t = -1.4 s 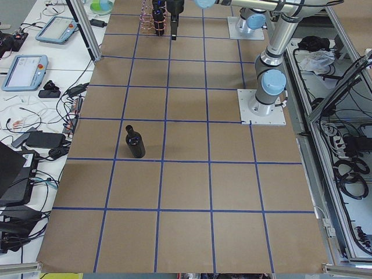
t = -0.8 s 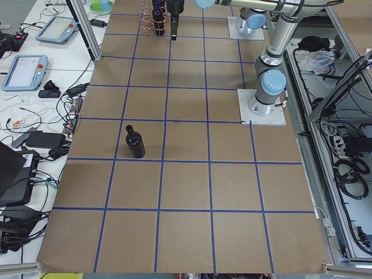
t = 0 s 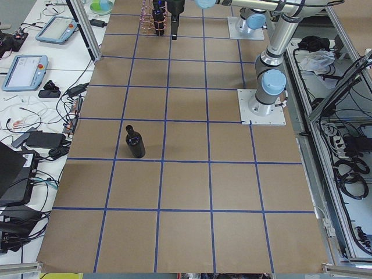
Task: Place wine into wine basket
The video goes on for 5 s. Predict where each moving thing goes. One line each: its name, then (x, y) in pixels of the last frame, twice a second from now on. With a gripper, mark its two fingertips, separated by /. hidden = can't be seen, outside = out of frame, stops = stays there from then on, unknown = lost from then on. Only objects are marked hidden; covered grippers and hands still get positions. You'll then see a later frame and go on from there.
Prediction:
robot's left gripper: (174, 40)/(175, 28) (174, 42)/(175, 30) (170, 58)/(169, 45) (161, 84)/(161, 69) (145, 101)/(145, 86) (138, 121)/(139, 104) (134, 134)/(136, 117) (130, 139)/(132, 122) (130, 140)/(131, 125) (130, 139)/(131, 126) (130, 136)/(131, 130)

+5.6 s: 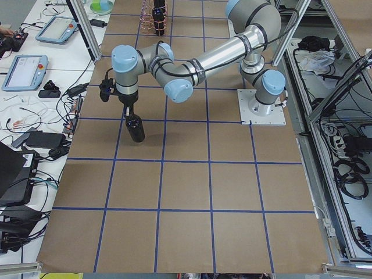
dark wine bottle: (135, 126) (143, 105) (152, 84) (160, 63) (168, 61) (174, 61) (179, 61) (180, 60) stops
robot's left gripper: (130, 123)/(131, 117) (134, 93)/(133, 87) (143, 69)/(143, 64) (157, 51)/(157, 47) (169, 49)/(169, 44) (175, 50)/(175, 46) (177, 51)/(176, 47) (178, 49)/(178, 45) (179, 49)/(178, 45) (179, 49)/(178, 42) (174, 35)/(173, 23)

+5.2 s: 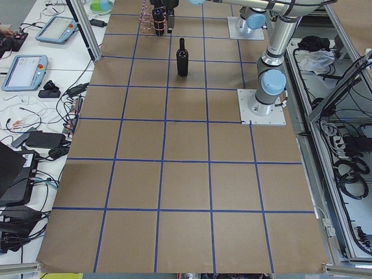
robot's left gripper: (170, 33)/(169, 21) (164, 47)/(162, 34) (168, 52)/(166, 39) stops
robot's right gripper: outside outside (181, 15)/(183, 7) (178, 33)/(181, 25) (178, 44)/(180, 35) (181, 48)/(183, 39) (185, 51)/(186, 45) (185, 49)/(185, 48) (185, 50)/(185, 44) (183, 50)/(184, 42) (182, 48)/(182, 43)

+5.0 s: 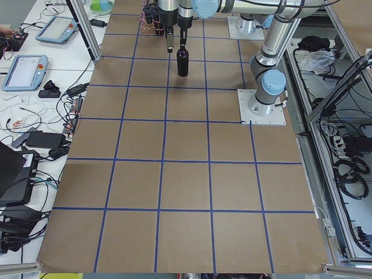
dark wine bottle: (183, 60) (182, 57) (181, 45) (179, 17) hidden hidden hidden hidden hidden hidden hidden
robot's left gripper: (170, 52)/(168, 40) (170, 52)/(168, 40) (170, 52)/(168, 40) (170, 53)/(168, 40) (170, 53)/(168, 40) (170, 53)/(168, 40) (170, 53)/(168, 40) (170, 53)/(168, 40) (171, 51)/(169, 39) (171, 46)/(170, 34) (172, 43)/(172, 32)
robot's right gripper: (182, 48)/(182, 43) (182, 47)/(182, 44) (178, 32)/(179, 28) outside outside outside outside outside outside outside outside

